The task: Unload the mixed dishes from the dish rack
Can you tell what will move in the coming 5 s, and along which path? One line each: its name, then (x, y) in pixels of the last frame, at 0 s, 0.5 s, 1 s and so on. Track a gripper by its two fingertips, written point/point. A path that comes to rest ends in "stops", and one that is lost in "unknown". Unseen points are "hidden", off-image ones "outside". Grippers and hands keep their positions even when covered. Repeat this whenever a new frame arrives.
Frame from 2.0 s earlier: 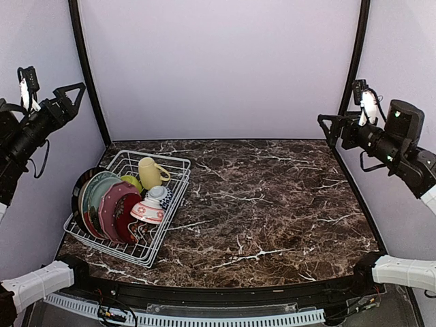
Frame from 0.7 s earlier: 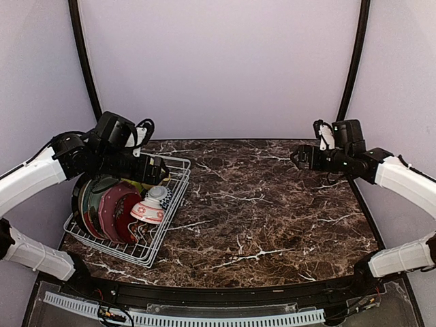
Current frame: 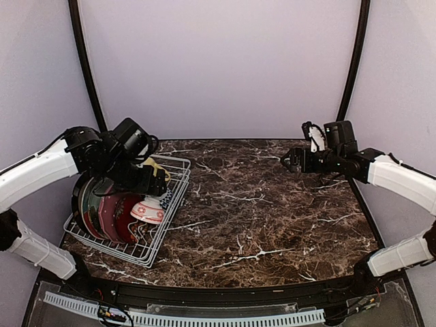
white bowl with red pattern: (148, 211) (148, 211) (148, 211) (148, 211) (148, 211) (149, 209) (152, 201) (158, 184) (174, 157) (201, 137) (218, 126)
robot's left gripper: (136, 188)/(166, 190) (131, 216)/(157, 195) (138, 223)/(156, 196) (139, 226)/(155, 199) (142, 223)/(155, 201) (144, 218)/(156, 199) (139, 210)/(152, 190) (145, 191)/(161, 171) (159, 166)/(174, 147) (190, 146)/(199, 127) (209, 138)/(212, 117)
robot's right gripper: (281, 160)/(303, 161) (279, 163)/(301, 163) (279, 165)/(299, 165) (282, 163)/(303, 162) (283, 163)/(304, 163) (283, 163)/(304, 163) (281, 166)/(303, 165) (272, 168)/(292, 168) (241, 157)/(256, 163) (230, 136)/(231, 150) (234, 116)/(224, 132)

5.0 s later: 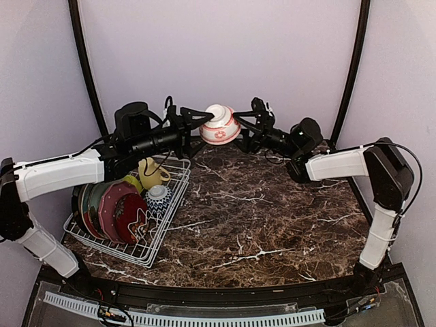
white bowl with red pattern: (220, 125) (225, 121) (227, 118) (256, 147) (300, 181) (348, 213) (356, 214) (355, 216) (352, 215) stops
robot's left gripper: (210, 138)/(212, 116) (216, 134)/(215, 112) (219, 133)/(215, 110) (203, 168)/(207, 146) (178, 138)/(196, 134) (164, 141)/(187, 155) (149, 139)/(175, 156) (134, 133)/(159, 147) (134, 136)/(160, 148) (141, 146)/(166, 159) (142, 142)/(168, 149)
robot's right gripper: (233, 116)/(224, 132) (230, 108)/(223, 119) (229, 104)/(226, 108) (246, 136)/(245, 139) (284, 164)/(286, 166) (337, 207)/(341, 208) (344, 211)/(348, 212) (341, 217)/(345, 217) (327, 205)/(345, 205) (286, 181)/(307, 180) (257, 191)/(282, 180)

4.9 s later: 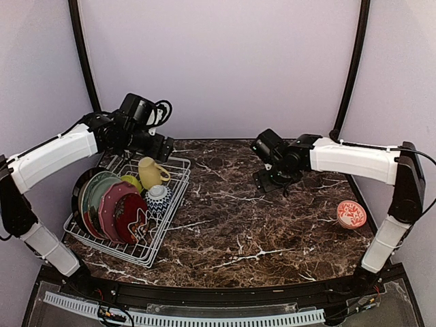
yellow mug: (153, 173) (153, 173) (153, 173) (153, 173) (153, 174) (153, 175) (152, 171) (153, 161) (162, 149) (182, 142) (196, 144)
robot's left gripper: (145, 141)/(171, 150) (130, 152)/(155, 156) (135, 159)/(159, 160) (133, 169)/(158, 163) (137, 175)/(160, 167) (139, 174)/(158, 167) (139, 172)/(159, 166) (137, 159)/(158, 152) (148, 145)/(165, 136) (178, 152)/(185, 140) (189, 144)/(193, 132)
robot's right gripper: (261, 186)/(285, 178) (259, 193)/(286, 182) (261, 190)/(288, 179) (261, 192)/(288, 181) (261, 193)/(288, 182) (262, 195)/(289, 184) (260, 193)/(287, 183) (257, 192)/(284, 183) (235, 178)/(262, 174) (201, 134)/(209, 146) (199, 137)/(197, 144)

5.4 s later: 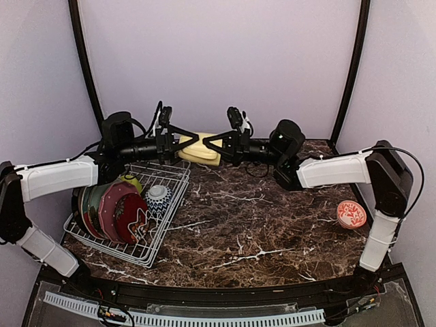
yellow mug: (200, 149) (243, 162) (299, 175) (327, 181) (338, 183) stops
robot's left gripper: (194, 148)/(197, 137) (163, 133)/(178, 128) (144, 131)/(165, 133) (144, 135)/(164, 138) (145, 136)/(164, 139) (144, 136)/(164, 139) (144, 136)/(164, 140) (144, 136)/(164, 140) (141, 149)/(163, 151) (106, 152)/(132, 155) (68, 154)/(97, 158)
robot's right gripper: (205, 142)/(204, 143) (235, 153)/(236, 154) (296, 177)/(299, 178) (321, 171)/(323, 172) (334, 174)/(335, 175) (333, 178)/(334, 180) (330, 178)/(336, 182) (334, 166)/(347, 175) (320, 161)/(337, 169) (304, 147)/(322, 155) (297, 147)/(309, 152)

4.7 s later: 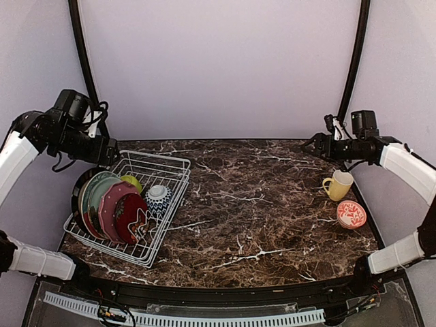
cream plate with dark striped rim: (92, 201) (92, 201) (92, 201) (92, 201) (92, 201) (92, 201) (91, 199) (86, 189) (76, 166) (84, 139) (131, 123)
robot's left gripper: (92, 153)/(119, 157) (60, 158)/(88, 159) (70, 166)/(91, 169) (85, 173)/(96, 175) (88, 174)/(98, 178) (92, 178)/(95, 179) (89, 176)/(91, 177) (79, 166)/(81, 167) (62, 144)/(63, 145) (62, 125)/(64, 124) (107, 116)/(108, 115)
robot's right gripper: (301, 148)/(317, 155) (294, 149)/(303, 153) (287, 152)/(291, 153) (288, 152)/(291, 151) (288, 153)/(291, 152) (288, 151)/(291, 150) (287, 151)/(291, 150) (286, 148)/(290, 148) (285, 142)/(289, 144) (268, 147)/(275, 151) (243, 157)/(250, 163)

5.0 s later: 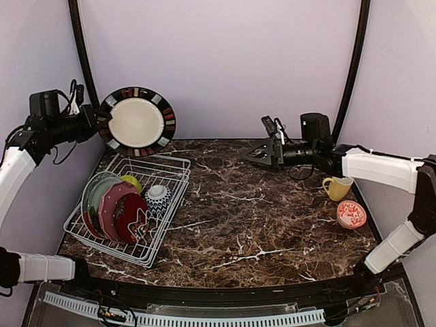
cream plate with dark striped rim: (136, 122) (186, 150) (215, 173) (243, 174) (276, 185) (281, 206) (283, 212) (285, 215) stops
robot's left gripper: (111, 117)/(112, 116) (166, 148)/(167, 147) (189, 161)/(189, 160) (175, 150)/(188, 143) (167, 152)/(182, 148) (166, 152)/(181, 148) (166, 153)/(182, 148) (166, 154)/(182, 150) (161, 158)/(179, 156) (134, 162)/(156, 163) (75, 158)/(101, 159)
robot's right gripper: (242, 157)/(248, 163) (232, 158)/(234, 168) (236, 175)/(236, 176) (265, 178)/(265, 179) (296, 189)/(297, 191) (300, 209)/(301, 210) (301, 213)/(304, 216) (305, 213)/(312, 221) (308, 200)/(321, 212) (303, 189)/(319, 198) (282, 186)/(296, 189)

